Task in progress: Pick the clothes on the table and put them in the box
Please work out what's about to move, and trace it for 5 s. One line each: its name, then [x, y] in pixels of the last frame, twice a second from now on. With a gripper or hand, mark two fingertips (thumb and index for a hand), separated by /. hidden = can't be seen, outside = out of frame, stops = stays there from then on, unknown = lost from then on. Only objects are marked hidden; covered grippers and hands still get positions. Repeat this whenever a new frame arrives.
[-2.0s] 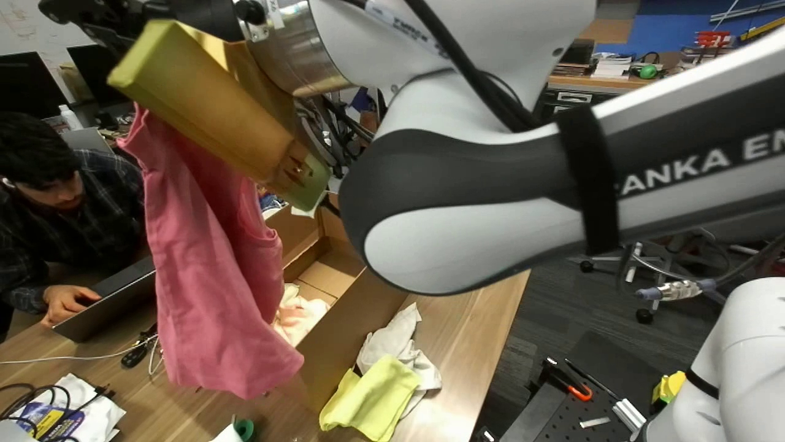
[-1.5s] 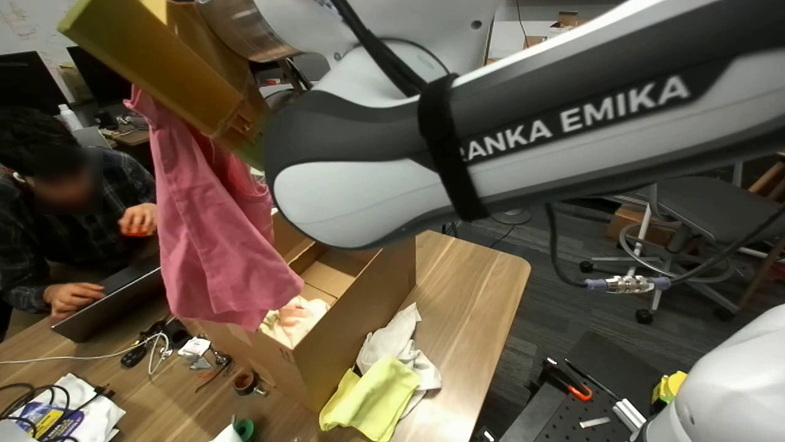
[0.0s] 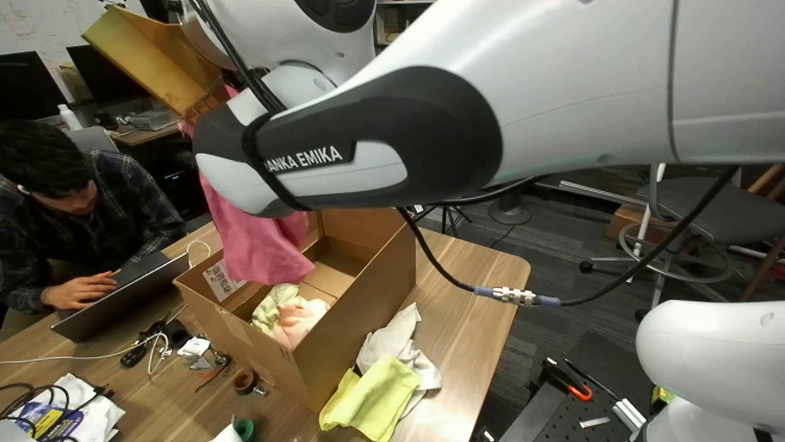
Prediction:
pink cloth: [251, 199] [271, 261] [288, 314] stops
gripper: [181, 50]/[167, 36] [199, 88]/[144, 48] [231, 128]/[161, 97] [257, 143]/[188, 125] [292, 164]/[228, 157] [347, 181]/[294, 186] [390, 199]/[344, 216] [418, 218]/[379, 242] [442, 229]/[415, 264] [441, 238]/[423, 276] [439, 269]/[421, 307]

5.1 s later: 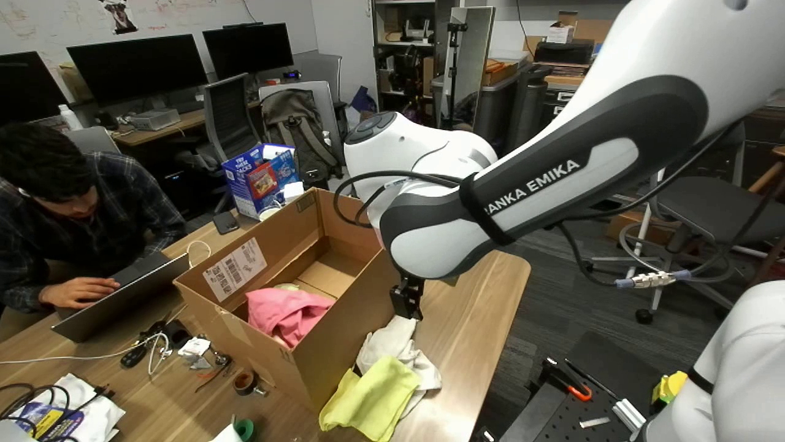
gripper: [437, 277]/[419, 314] [422, 299]/[402, 334] [415, 321]/[397, 356] [403, 337]/[385, 372] [396, 343]/[379, 379] [402, 349]/[389, 386] [400, 364]/[387, 402] [380, 368]/[364, 405] [379, 350]/[365, 386] [392, 339]/[381, 374] [398, 344]/[388, 379]

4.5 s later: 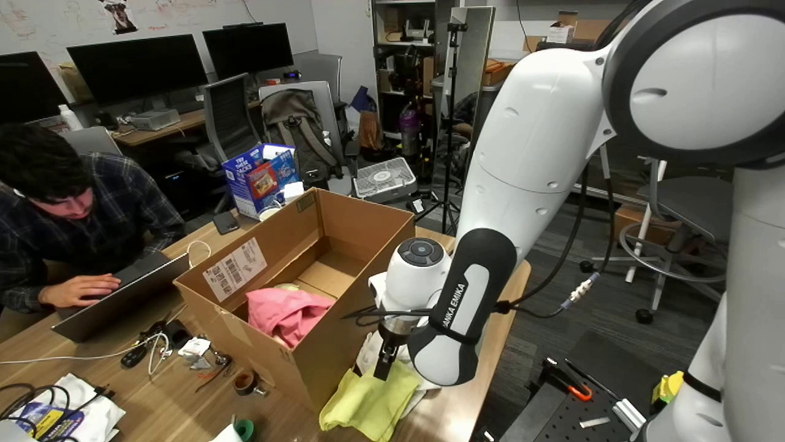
yellow cloth: [370, 399] [370, 399] [370, 399] [369, 399] [368, 394] [370, 369] [376, 339] [369, 319] [344, 306] [304, 294] [258, 265]
white towel: [399, 357] [399, 357] [398, 358] [397, 360] [397, 360] [404, 353] [411, 344] [409, 336] [395, 331] [364, 318] [317, 296]
small orange and yellow toy: hidden hidden hidden hidden hidden hidden hidden [67, 264] [135, 251] [187, 243] hidden
human hand on the left: [110, 275]/[120, 281] [110, 276]/[116, 284] [110, 276]/[115, 284] [110, 274]/[120, 279] [112, 275]/[124, 277] [110, 274]/[117, 283] [110, 274]/[114, 285] [108, 275]/[113, 283] [102, 282]/[111, 286] [99, 288]/[111, 291] [99, 289]/[111, 293]
human hand on the right: outside outside outside outside outside outside outside [71, 259]/[65, 269] [129, 249]/[137, 253] [154, 256]/[165, 259] [138, 266]/[144, 274]
gripper: [392, 339]/[381, 374] [398, 344]/[388, 380] [399, 348]/[390, 383] [392, 357]/[386, 378] [383, 359]/[383, 361] [380, 328]/[379, 329] [381, 293]/[380, 294] [373, 271]/[372, 272] [337, 258]/[335, 259] [300, 242]/[298, 243] [253, 216]/[251, 216]

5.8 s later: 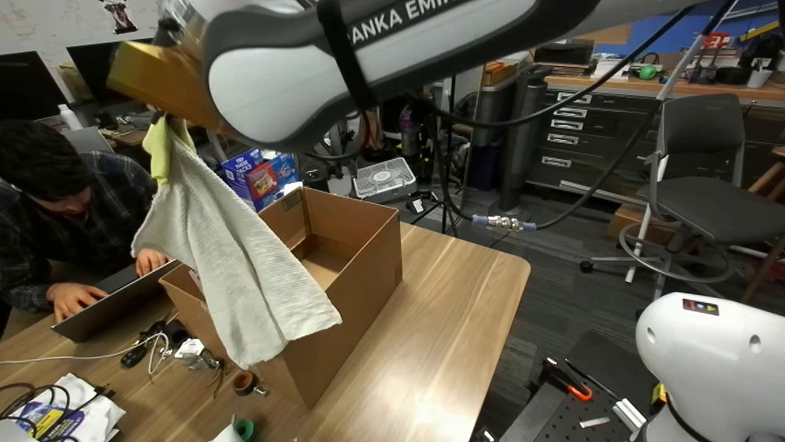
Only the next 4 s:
yellow cloth: [184, 196] [148, 110] [132, 72] [152, 53] [177, 45] [197, 37] [260, 230] [290, 302] [292, 307]
white towel: [232, 258] [188, 197] [193, 151] [198, 143] [219, 136] [229, 124] [287, 296] [282, 317] [282, 318]
human hand on the left: [97, 290]/[108, 295] [99, 288]/[111, 292] [98, 288]/[109, 292] [96, 290]/[106, 295] [98, 289]/[109, 293] [98, 289]/[110, 293] [90, 289]/[101, 290] [48, 314]/[35, 327] outside
human hand on the right: [137, 265]/[141, 274] [136, 265]/[140, 274] [136, 265]/[142, 273] [137, 264]/[143, 272] [135, 267]/[140, 276] [133, 269]/[134, 280] [133, 262]/[135, 270] [175, 240]/[184, 244] outside
gripper: [160, 118]/[157, 117] [109, 8]/[105, 5] outside outside outside outside outside outside [273, 43]/outside

